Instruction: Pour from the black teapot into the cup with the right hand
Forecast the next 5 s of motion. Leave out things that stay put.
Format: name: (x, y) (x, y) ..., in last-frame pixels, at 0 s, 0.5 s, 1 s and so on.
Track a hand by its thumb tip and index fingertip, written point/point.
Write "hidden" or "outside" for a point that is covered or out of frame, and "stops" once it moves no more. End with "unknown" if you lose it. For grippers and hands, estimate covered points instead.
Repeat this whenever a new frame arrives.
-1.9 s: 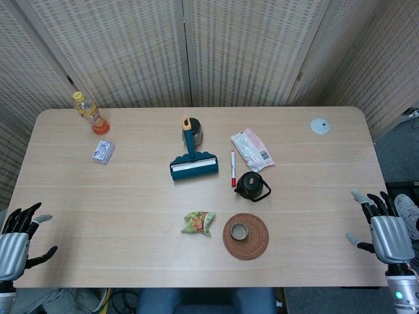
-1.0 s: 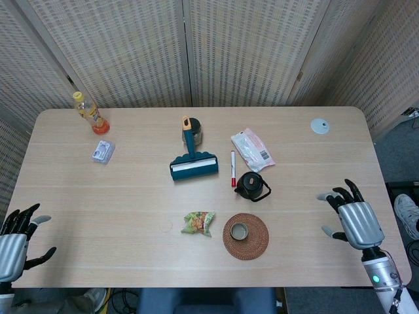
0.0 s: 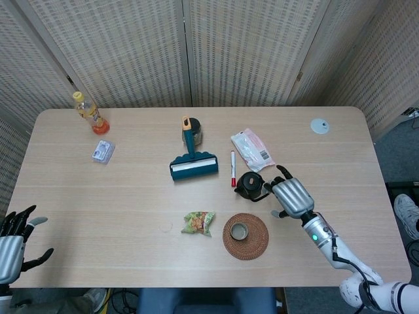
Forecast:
left robot hand: (53, 249)/(48, 218) (51, 249)/(45, 219) (50, 249)/(43, 220) (49, 250)/(42, 220) (48, 250)/(42, 221) (48, 250)/(41, 221) (47, 251)/(40, 221) stops
right robot hand: (272, 212)/(263, 192) (267, 210)/(259, 192) (266, 210)/(257, 194) (263, 210)/(256, 194) (256, 211)/(255, 194) (253, 212)/(255, 195) (252, 212)/(255, 197) (254, 213)/(256, 199) (257, 215)/(258, 201) (261, 217)/(259, 202) (266, 219)/(261, 204)

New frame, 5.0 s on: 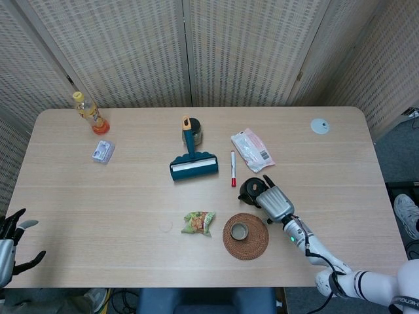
black teapot: (254, 192) (254, 193) (254, 193) (260, 200) (258, 198) (260, 198) (260, 198) (262, 198) (264, 195) (262, 196) (260, 201)
right robot hand: (266, 219)/(261, 204) (267, 218)/(261, 203) (260, 216)/(258, 199) (251, 212)/(258, 196) (244, 208)/(257, 192) (244, 200)/(257, 190) (247, 192)/(257, 188) (250, 192)/(257, 190) (250, 192)/(257, 190) (248, 194)/(255, 192) (245, 201)/(253, 198)

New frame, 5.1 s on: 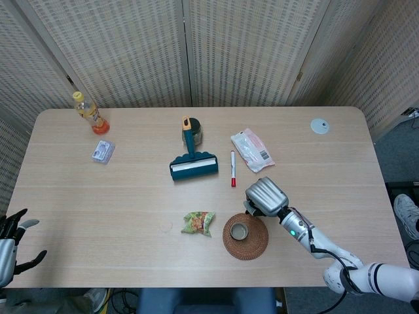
black teapot: (260, 203) (257, 211) (254, 210) (251, 208) (250, 207) (250, 206) (249, 206) (251, 207) (256, 211) (270, 202) (274, 201)
left robot hand: (46, 251)/(39, 221) (44, 252)/(37, 222) (41, 253)/(33, 224) (39, 255)/(30, 225) (38, 255)/(28, 226) (37, 256)/(28, 226) (36, 256)/(25, 227) (36, 256)/(26, 226) (41, 255)/(32, 225) (46, 254)/(38, 224) (46, 254)/(39, 225)
right robot hand: (245, 203)/(252, 199) (243, 215)/(247, 207) (239, 222)/(243, 212) (236, 227)/(238, 215) (236, 229)/(237, 216) (236, 230)/(237, 216) (235, 231)/(236, 218) (236, 228)/(238, 216) (239, 220)/(244, 210) (254, 203)/(261, 198) (260, 198)/(267, 195)

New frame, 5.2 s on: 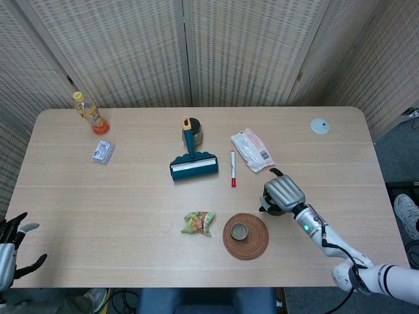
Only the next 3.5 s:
black teapot: (275, 201) (271, 201) (265, 201) (264, 200) (267, 200) stops
right robot hand: (261, 198)/(268, 195) (259, 196)/(268, 192) (255, 203)/(269, 191) (255, 204)/(269, 190) (256, 206)/(269, 190) (257, 209)/(267, 190) (257, 209)/(265, 187) (258, 207)/(257, 173)

